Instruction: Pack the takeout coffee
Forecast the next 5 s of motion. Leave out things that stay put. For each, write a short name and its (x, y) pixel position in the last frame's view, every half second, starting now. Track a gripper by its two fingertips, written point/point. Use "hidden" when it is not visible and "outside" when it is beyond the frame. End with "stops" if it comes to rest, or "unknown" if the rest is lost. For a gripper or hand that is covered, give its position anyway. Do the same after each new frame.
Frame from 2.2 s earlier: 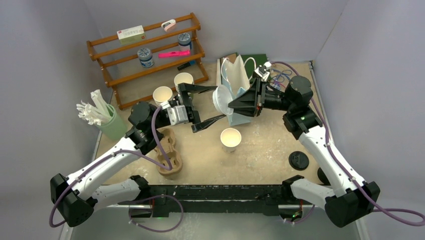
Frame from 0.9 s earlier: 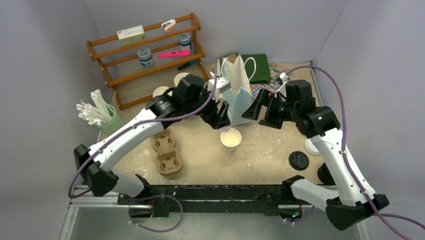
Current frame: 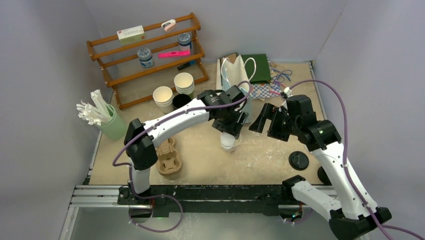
left gripper: (226, 133)/(238, 137) (226, 132)/(238, 135) (227, 132)/(239, 135) (228, 132)/(241, 135) (227, 131)/(241, 134) (225, 131)/(241, 134) (224, 130)/(241, 133) (218, 128)/(237, 130) (213, 115)/(219, 124) (210, 115)/(216, 122) (213, 119)/(219, 126)
right gripper: (249, 129)/(268, 135) (250, 131)/(268, 137) (245, 137)/(256, 141) (240, 142)/(245, 146) (237, 139)/(242, 142) (236, 139)/(240, 141) (236, 137)/(239, 139) (235, 137)/(237, 139) (233, 137)/(235, 140) (230, 137)/(232, 139) (229, 137)/(232, 139)

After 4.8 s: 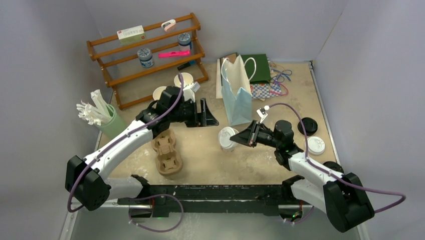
left gripper: (212, 117)/(219, 125) (215, 123)/(220, 129) (216, 127)/(222, 133) (217, 132)/(222, 137) stops
right gripper: (229, 138)/(232, 140) (229, 136)/(231, 138) (229, 135)/(231, 138) (229, 134)/(231, 137) (227, 130)/(229, 132) (226, 126)/(228, 129) (227, 127)/(229, 130) (227, 127)/(229, 130) (227, 127)/(229, 130) (227, 126)/(230, 129) (231, 126)/(235, 129)

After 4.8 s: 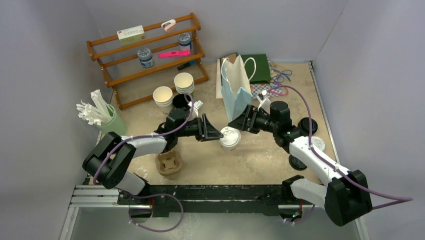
left gripper: (219, 133)/(224, 137) (220, 132)/(224, 136) (221, 129)/(226, 134) (220, 129)/(224, 134) (216, 127)/(220, 132) (212, 127)/(216, 131) (211, 129)/(214, 132) (210, 131)/(213, 135) (211, 132)/(214, 136) (214, 133)/(217, 137) (217, 134)/(220, 138)
right gripper: (228, 124)/(232, 127) (233, 128)/(238, 131) (234, 130)/(239, 133) (232, 131)/(238, 135) (226, 133)/(236, 139) (224, 135)/(236, 136) (223, 137)/(236, 135) (223, 139)/(235, 137) (223, 140)/(235, 138) (224, 143)/(236, 140) (224, 143)/(236, 140)

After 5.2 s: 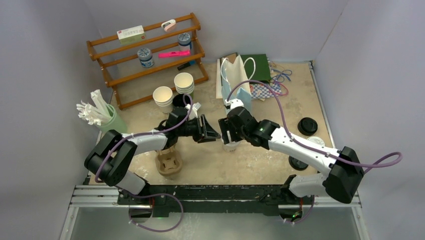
right gripper: (224, 144)/(236, 141) (224, 144)/(236, 142) (224, 145)/(235, 143) (223, 146)/(235, 144) (223, 148)/(235, 147) (224, 151)/(236, 150) (224, 153)/(236, 151) (223, 152)/(236, 150) (221, 146)/(235, 147) (221, 138)/(245, 151) (221, 130)/(246, 153)

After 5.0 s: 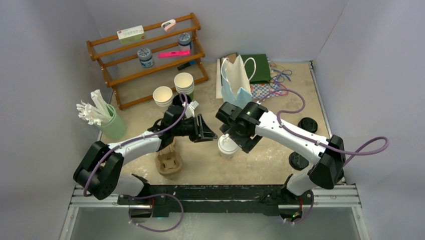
left gripper: (215, 135)/(218, 139) (216, 136)/(218, 140) (216, 137)/(218, 142) (215, 139)/(217, 143) (215, 141)/(217, 146) (215, 142)/(217, 147) (218, 144)/(220, 149) (218, 145)/(220, 150) (219, 146)/(221, 150) (218, 145)/(220, 150) (213, 141)/(215, 145)
right gripper: (221, 130)/(246, 152) (218, 128)/(243, 150) (217, 128)/(240, 150) (216, 129)/(239, 149) (216, 130)/(239, 149) (217, 132)/(240, 150) (217, 132)/(240, 150) (216, 132)/(240, 150) (216, 132)/(240, 150) (216, 133)/(240, 149) (214, 137)/(238, 141)

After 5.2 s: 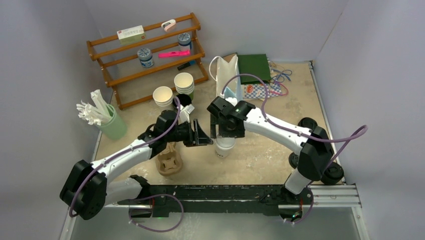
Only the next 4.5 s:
white cup lid: (224, 141) (224, 143) (223, 144) (222, 145) (223, 146) stops
right gripper: (213, 138)/(236, 137) (216, 146)/(230, 141) (218, 149)/(231, 144) (218, 152)/(230, 146) (216, 154)/(228, 148) (216, 156)/(228, 150) stops

